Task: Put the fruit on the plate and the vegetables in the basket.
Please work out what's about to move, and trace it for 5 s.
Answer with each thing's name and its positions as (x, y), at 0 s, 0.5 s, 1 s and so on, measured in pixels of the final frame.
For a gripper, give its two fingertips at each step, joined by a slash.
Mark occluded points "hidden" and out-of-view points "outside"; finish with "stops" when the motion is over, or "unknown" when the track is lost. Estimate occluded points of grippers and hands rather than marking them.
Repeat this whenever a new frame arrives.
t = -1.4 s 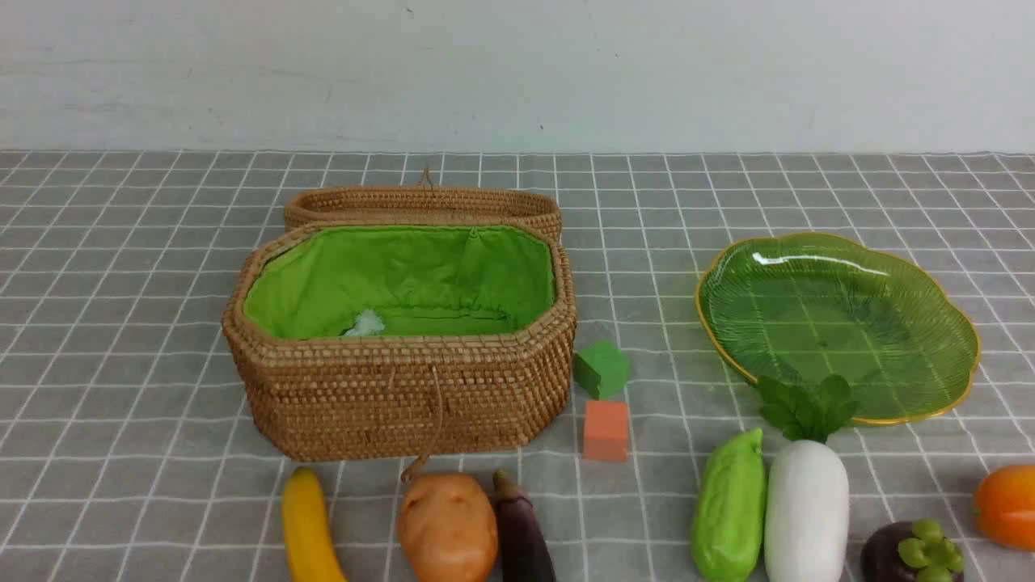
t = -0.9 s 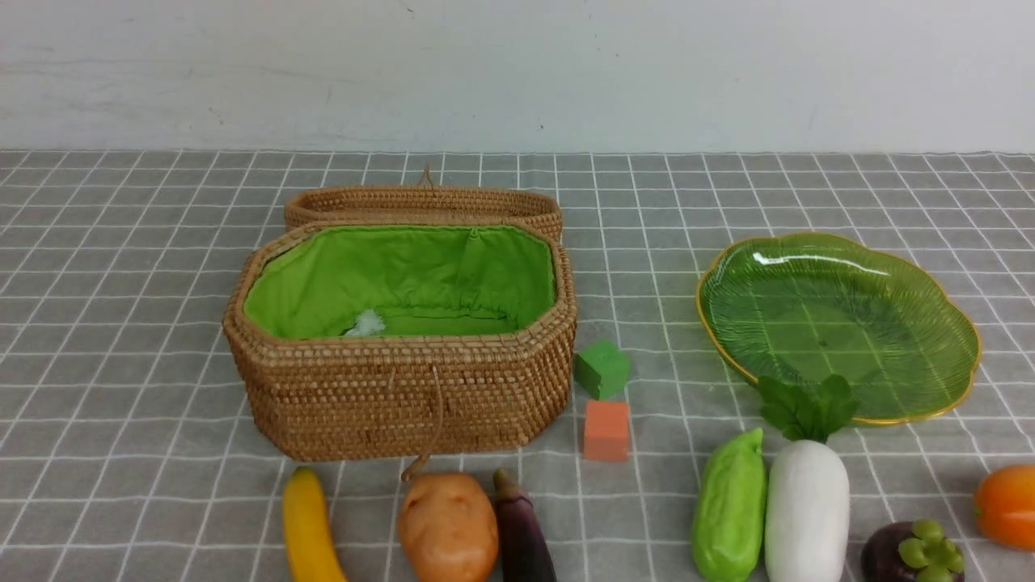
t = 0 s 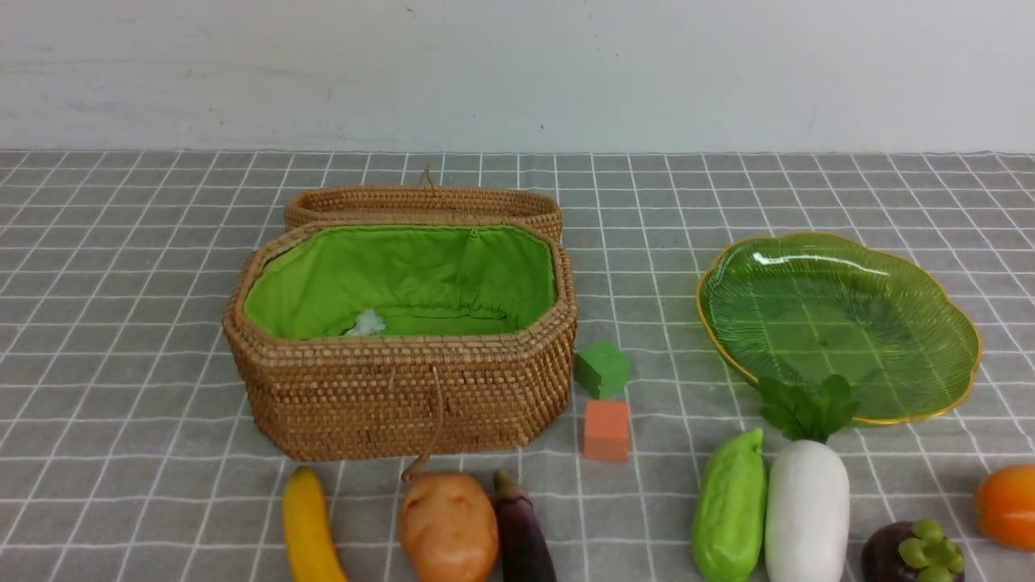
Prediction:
dark purple mangosteen: (910, 558) (910, 558) (910, 558) (910, 558) (910, 558) (910, 558) (915, 558) (902, 399) (886, 281) (862, 327) (851, 347)
robot's right gripper: outside outside outside outside outside (927, 512)/outside (873, 556)/outside (900, 379)/(987, 400) (837, 294)/(909, 306) (838, 322)/(921, 339) outside

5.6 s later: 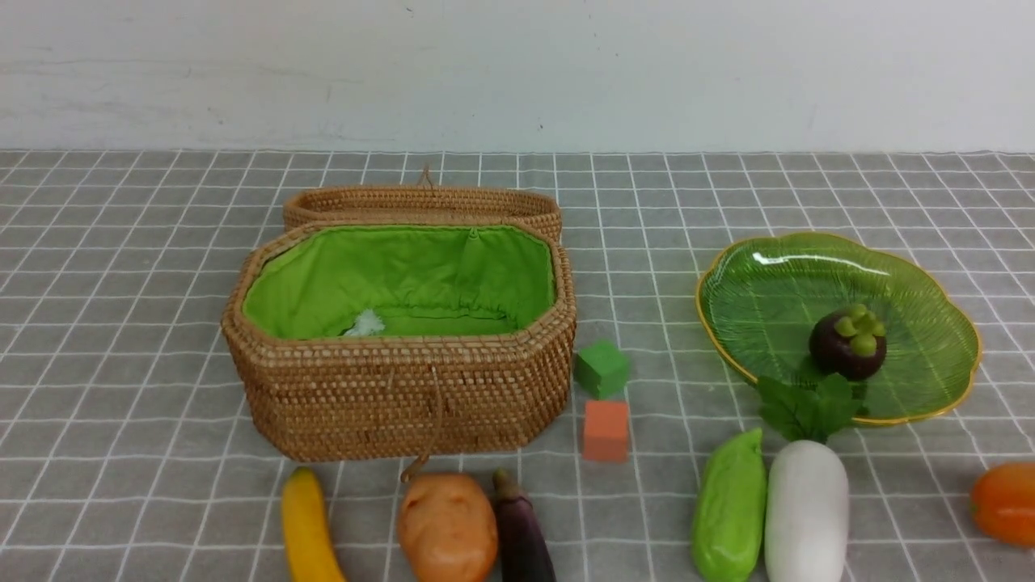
orange mango: (1014, 504) (1012, 514) (988, 448) (949, 333) (911, 315) stops
white radish with green leaves: (807, 493) (807, 493) (807, 493) (807, 493) (807, 493) (807, 493) (807, 493) (824, 512) (834, 483) (765, 296) (469, 179)
robot's right gripper: outside (1010, 499)/outside (1013, 231)/outside (911, 246)/(964, 262) (885, 244)/(946, 259) (743, 416)/(796, 420) (798, 422)/(879, 449) (796, 466)/(876, 496) (796, 484)/(864, 505) (746, 185)/(809, 209) (397, 118)/(461, 98)

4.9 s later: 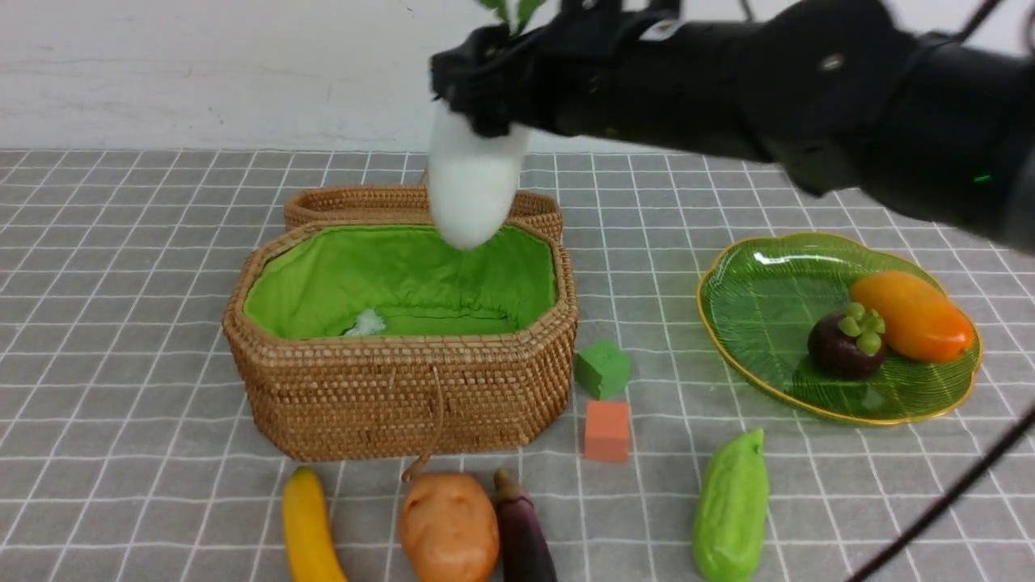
white radish with green leaves: (479, 149) (421, 277) (351, 312) (344, 320) stops
light green gourd: (729, 508) (729, 508) (729, 508) (706, 477) (591, 324) (475, 171) hidden hidden hidden hidden hidden
purple eggplant: (522, 540) (522, 540) (522, 540) (522, 540) (522, 540) (522, 540) (522, 540) (522, 540) (522, 540) (603, 484) (513, 178)
brown potato: (448, 529) (448, 529) (448, 529) (448, 529) (448, 529) (448, 529) (448, 529) (448, 529) (448, 529) (427, 534) (426, 535)
robot's right gripper: (428, 85)/(495, 73) (357, 185)/(435, 153) (646, 296)/(715, 268) (704, 475)/(785, 483) (718, 534)/(772, 530) (519, 158)/(569, 145) (432, 282)/(498, 252) (514, 389)/(588, 373) outside (576, 580)/(632, 558) (491, 207)/(539, 183)

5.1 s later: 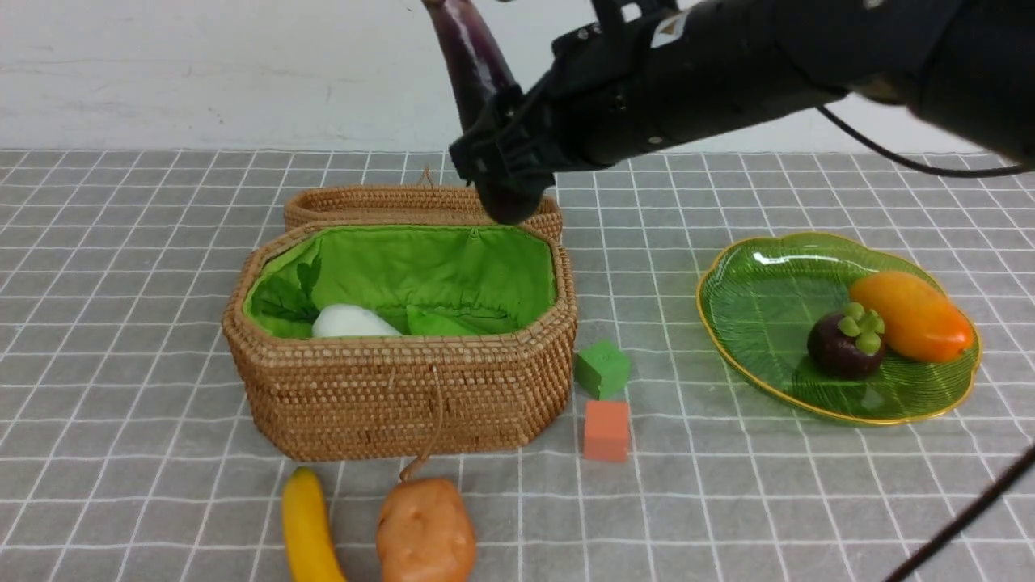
purple eggplant: (485, 105) (457, 198) (445, 304) (443, 325) stops
brown potato: (427, 535) (427, 535) (427, 535) (432, 538) (442, 500) (468, 301) hidden (503, 299) stops
yellow banana: (310, 538) (310, 538) (310, 538) (310, 538) (310, 538) (310, 538) (310, 538) (310, 538) (422, 466) (609, 344) (763, 255)
robot's right gripper: (458, 162)/(506, 137) (426, 285)/(483, 240) (439, 424)/(503, 401) (397, 546)/(475, 525) (393, 567)/(461, 537) (398, 202)/(467, 187) (455, 287)/(529, 279) (324, 579)/(391, 517) outside (411, 109)/(459, 92) (734, 249)/(772, 265)

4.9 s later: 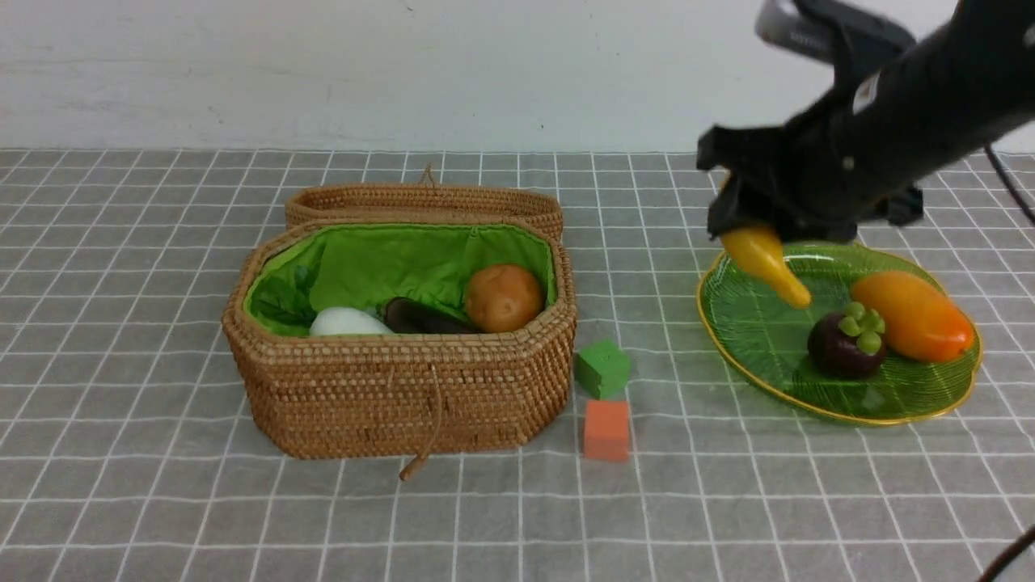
yellow banana: (758, 247) (783, 284) (776, 315) (770, 327) stops
robot's right gripper: (715, 221)/(757, 231) (764, 262)/(796, 287) (768, 268)/(836, 304) (961, 371)/(976, 375) outside outside outside outside stops

